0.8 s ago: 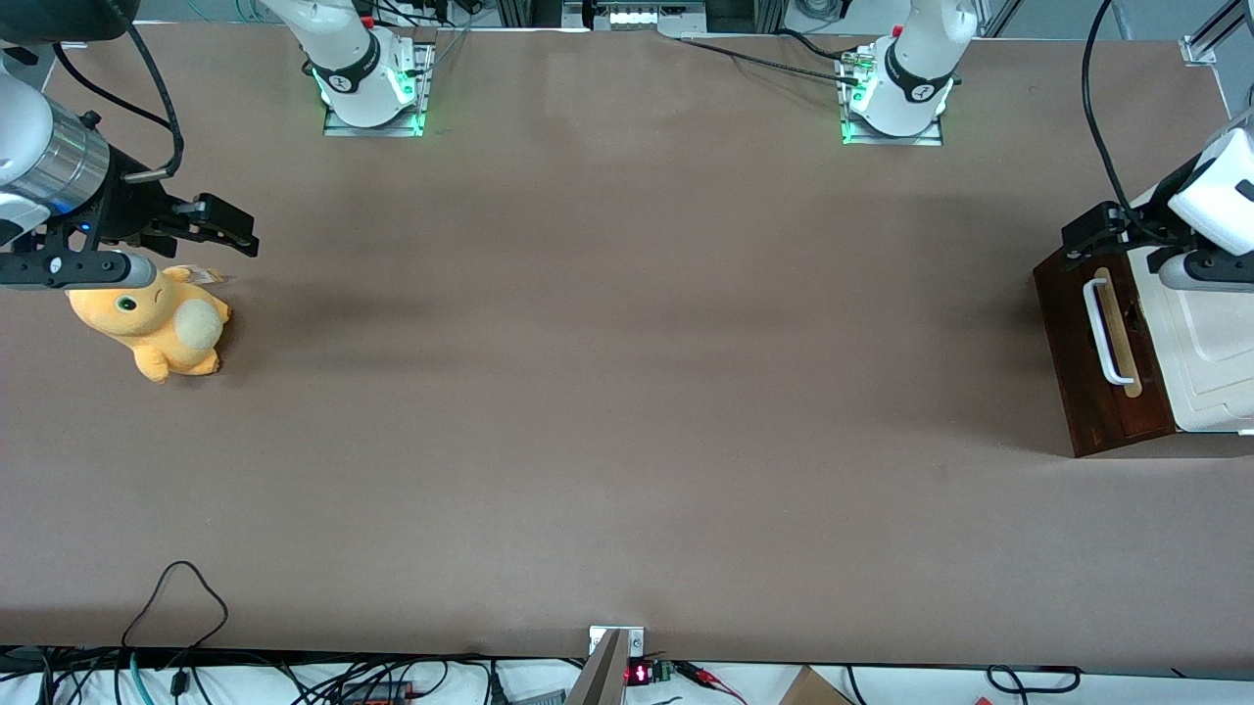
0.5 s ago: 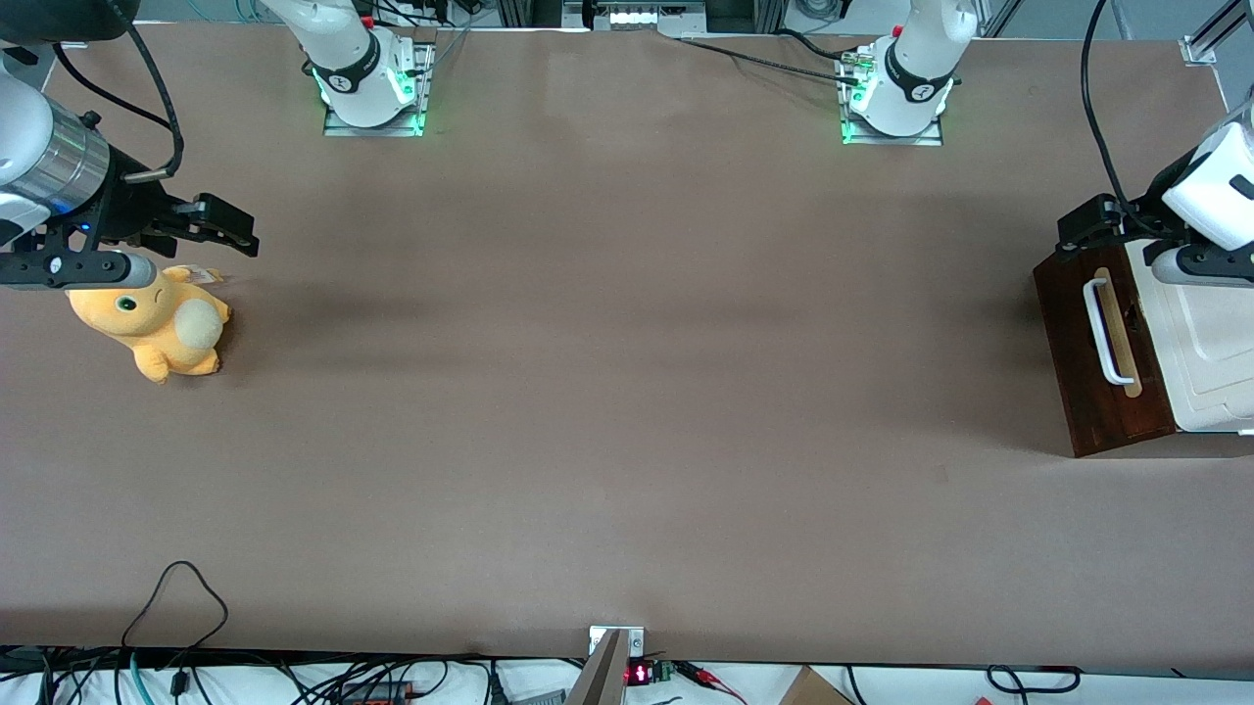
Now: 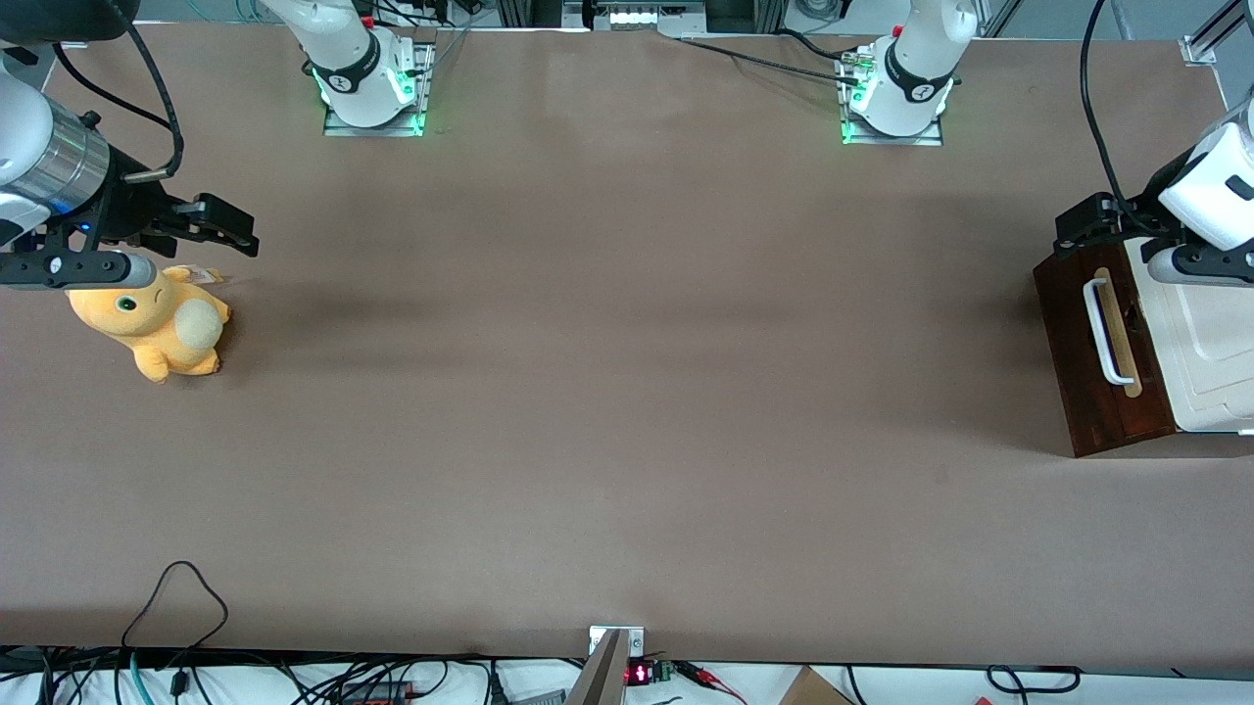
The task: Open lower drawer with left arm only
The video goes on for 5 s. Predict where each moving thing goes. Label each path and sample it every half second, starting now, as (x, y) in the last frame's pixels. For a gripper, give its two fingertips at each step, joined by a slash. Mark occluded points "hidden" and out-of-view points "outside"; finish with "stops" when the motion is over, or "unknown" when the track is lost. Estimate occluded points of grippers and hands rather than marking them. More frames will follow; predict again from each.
gripper: (1058, 252)/(1140, 256) (1061, 250)/(1142, 255) (1079, 257)/(1169, 258) (1039, 279)/(1122, 264) (1038, 293)/(1102, 285) (1038, 307)/(1088, 299) (1070, 320)/(1115, 313) (1083, 325)/(1120, 320) (1095, 331)/(1131, 326) (1096, 336)/(1132, 331) (1082, 341)/(1117, 333)

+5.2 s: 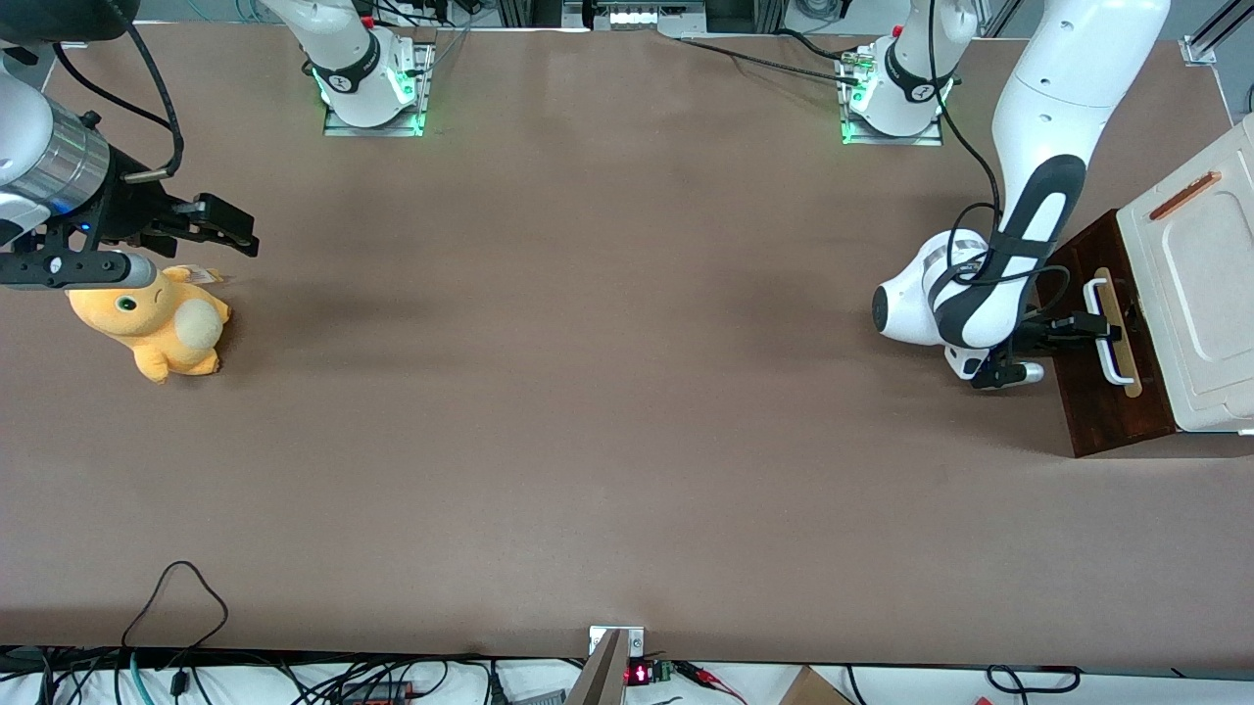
dark wooden lower drawer with white handle: (1148, 331) (1148, 331) (1148, 331) (1137, 332) (1117, 333) (1095, 333) stops
gripper: (1085, 342)/(1120, 334) (1096, 341)/(1124, 334) (1106, 339)/(1121, 336) (1111, 339)/(1120, 336) (1087, 342)/(1096, 340) (1051, 346)/(1060, 343) (1016, 352)/(1047, 344) (970, 348)/(1035, 336) (968, 303)/(1044, 292) (1022, 260)/(1103, 261) (1026, 255)/(1108, 257)

